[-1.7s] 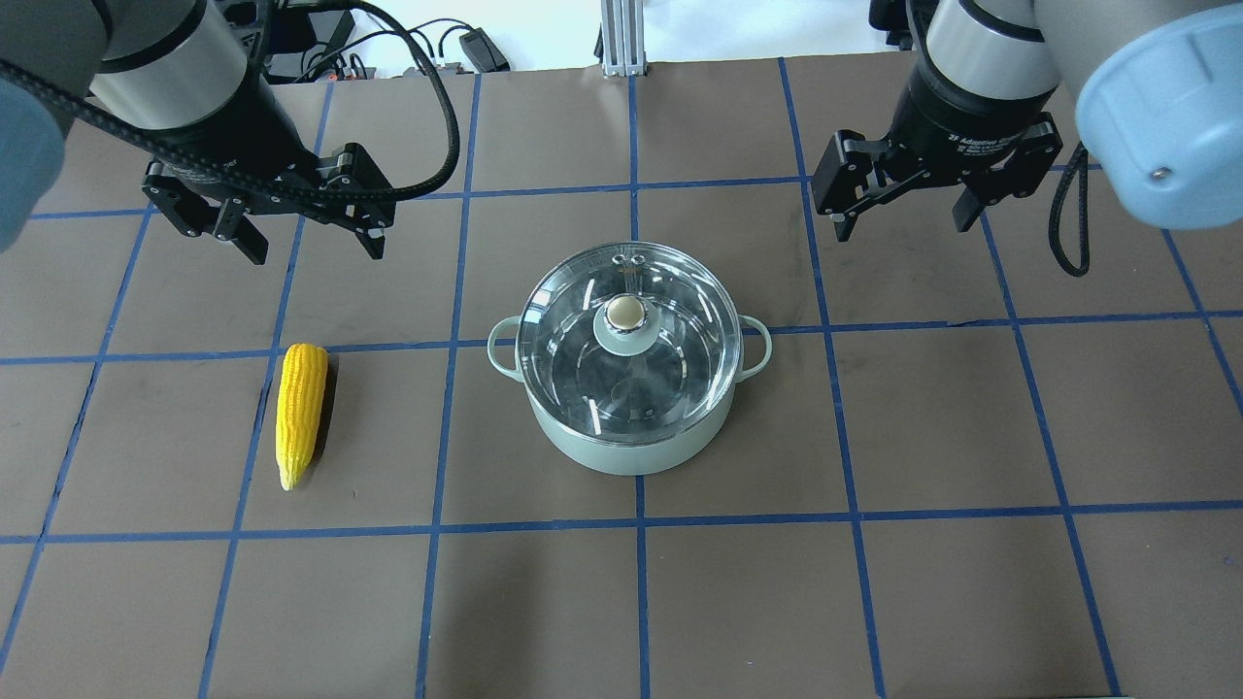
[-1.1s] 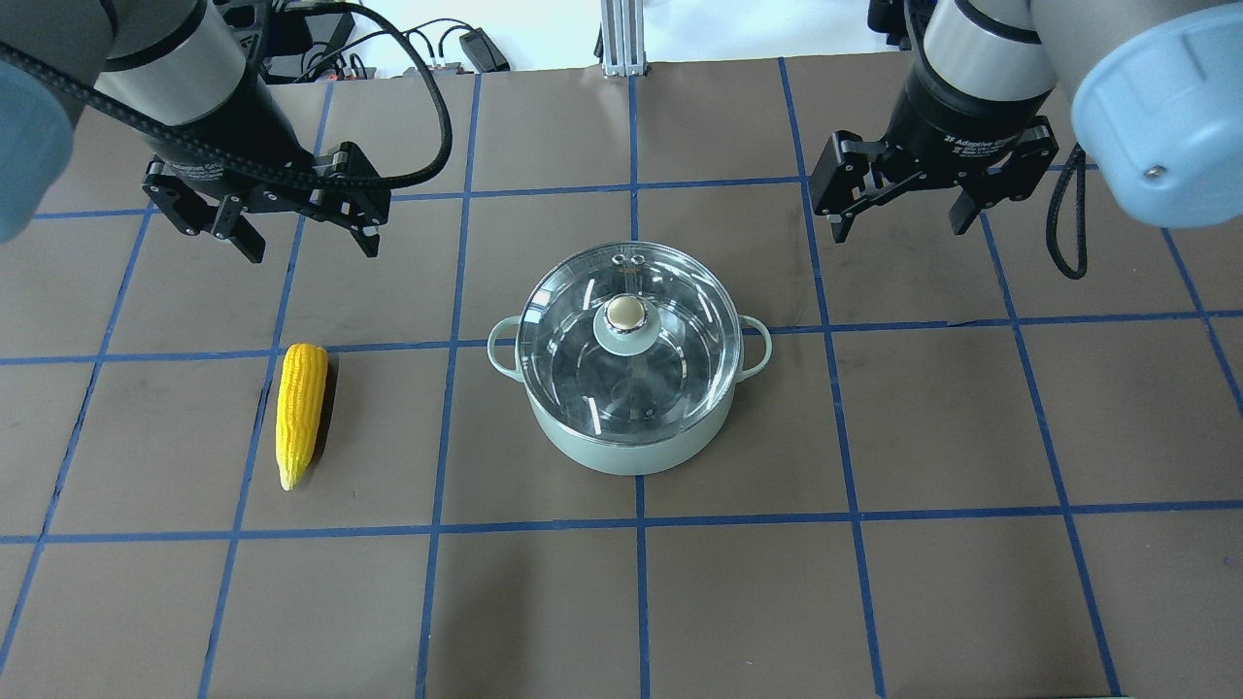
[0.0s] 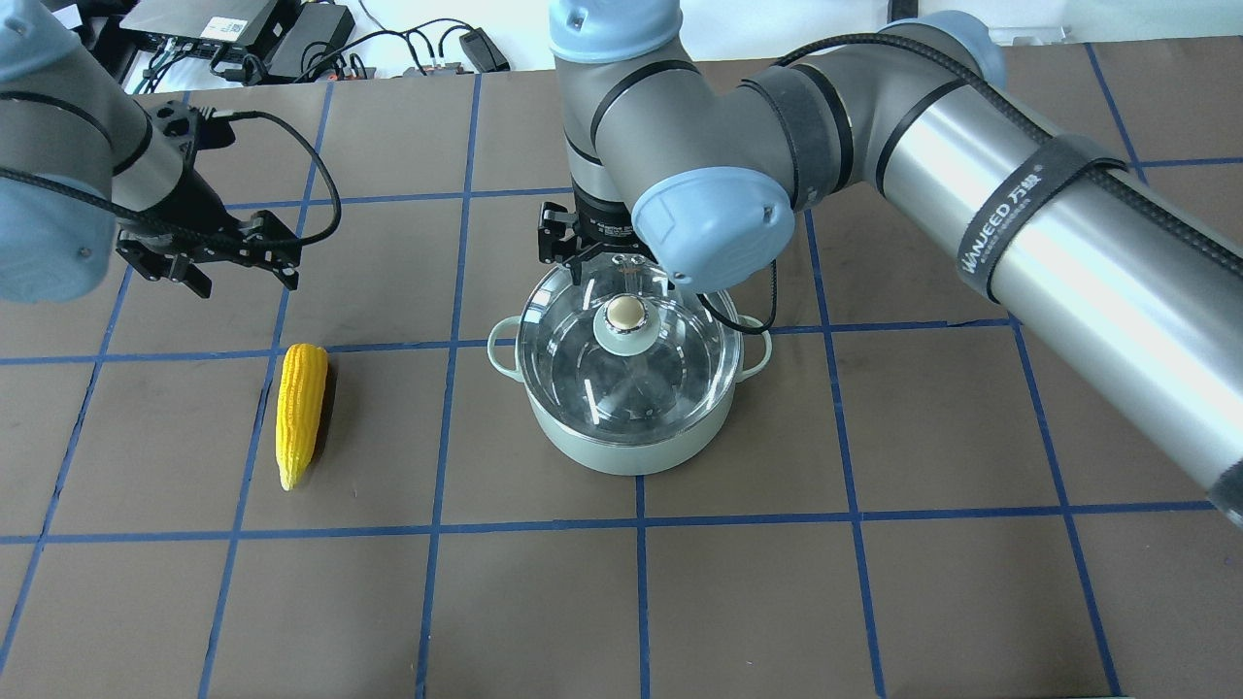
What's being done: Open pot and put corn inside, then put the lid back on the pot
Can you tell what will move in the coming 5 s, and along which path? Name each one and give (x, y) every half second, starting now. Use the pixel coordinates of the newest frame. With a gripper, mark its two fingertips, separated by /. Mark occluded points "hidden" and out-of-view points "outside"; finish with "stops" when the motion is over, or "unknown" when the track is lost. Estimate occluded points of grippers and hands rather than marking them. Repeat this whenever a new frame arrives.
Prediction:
yellow corn cob: (299, 414) (299, 414) (299, 414) (300, 412) (301, 410) (303, 408) (307, 411) (377, 369) (489, 324) (569, 329) (606, 311)
glass lid with knob: (629, 340) (629, 340) (629, 340) (648, 323) (681, 295) (714, 267) (894, 246) (947, 272) (952, 310) stops
robot's left gripper: (209, 288)/(290, 280) (252, 350)/(324, 345) (263, 365)/(333, 359) (266, 387)/(334, 380) (272, 383)/(331, 378) (292, 370)/(324, 369) (300, 378)/(325, 378) (370, 316)/(398, 317) (493, 275)/(523, 278) (559, 289)/(588, 292) (597, 264)/(625, 264)
robot's right gripper: (586, 277)/(672, 281) (595, 306)/(677, 309) (603, 313)/(670, 317) (611, 316)/(658, 320) (607, 298)/(652, 303) (669, 238)/(719, 245) (893, 209)/(950, 210) (929, 233)/(987, 231) (931, 276)/(990, 274) stops

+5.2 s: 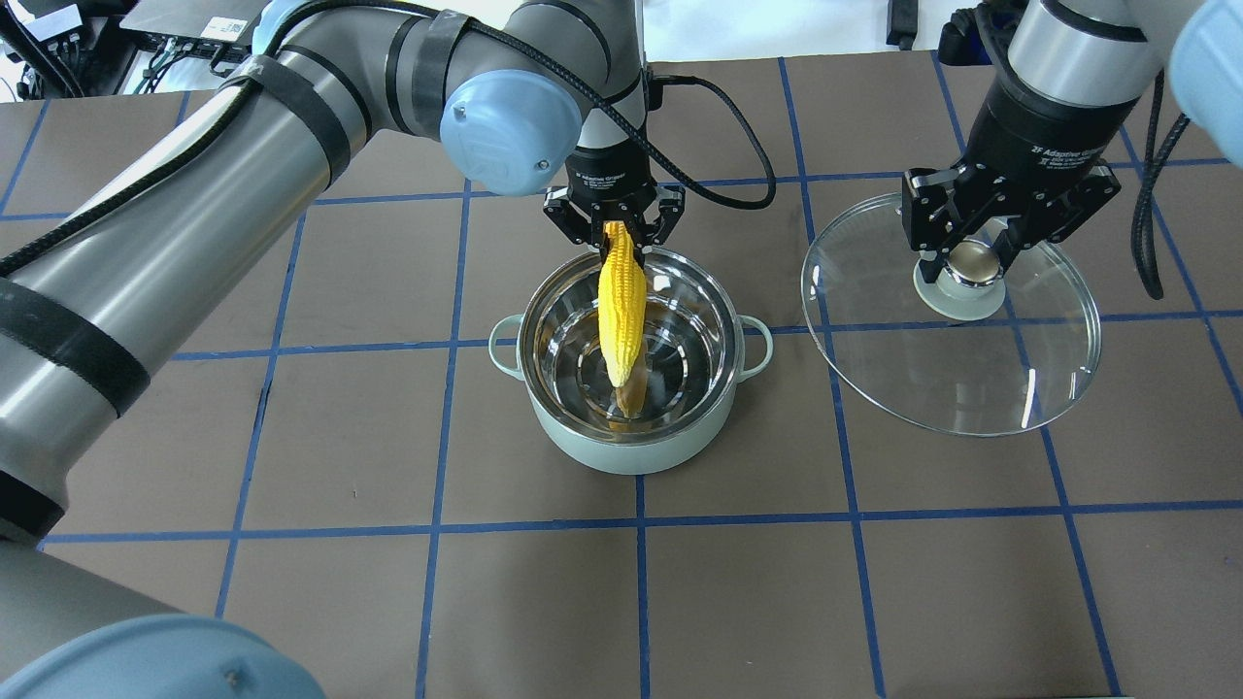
yellow corn cob: (621, 303) (629, 305) (636, 307) (641, 311) (622, 341) (608, 359) stops
glass lid with knob: (952, 315) (950, 314) (949, 313) (948, 313) (948, 313) (936, 303) (856, 294) (719, 309) (642, 329) (629, 338) (629, 340)
robot's left gripper: (608, 262)/(636, 262) (615, 259)/(643, 259) (609, 285)/(637, 285) (625, 266)/(655, 262) (623, 264)/(677, 257) (613, 243)/(675, 238) (526, 180)/(612, 175) (354, 140)/(452, 139) (267, 126)/(370, 126) (276, 141)/(374, 138) (295, 157)/(390, 152)
robot's right gripper: (929, 277)/(988, 274) (929, 276)/(988, 274) (929, 276)/(987, 273) (926, 276)/(984, 274) (926, 276)/(984, 273) (926, 269)/(983, 267) (844, 256)/(900, 253) (695, 275)/(746, 277) (614, 294)/(661, 297) (608, 306)/(653, 310) (609, 310)/(653, 314)

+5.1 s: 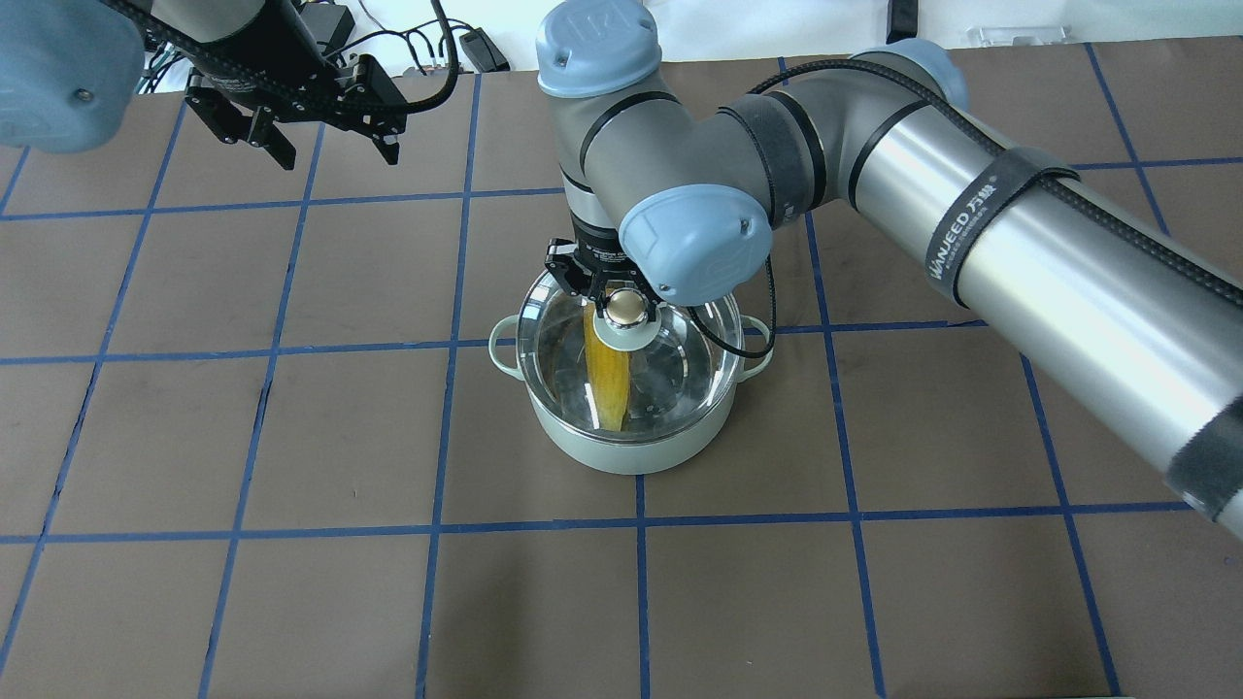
robot's right gripper: (609, 311)/(653, 315) (610, 314)/(654, 317) (608, 311)/(652, 314) (606, 307)/(650, 310) (590, 301)/(664, 306) (585, 275)/(671, 283) (603, 269)/(704, 277) (642, 274)/(747, 275) (787, 212)/(895, 205) (888, 182)/(999, 172) (893, 189)/(1003, 178)

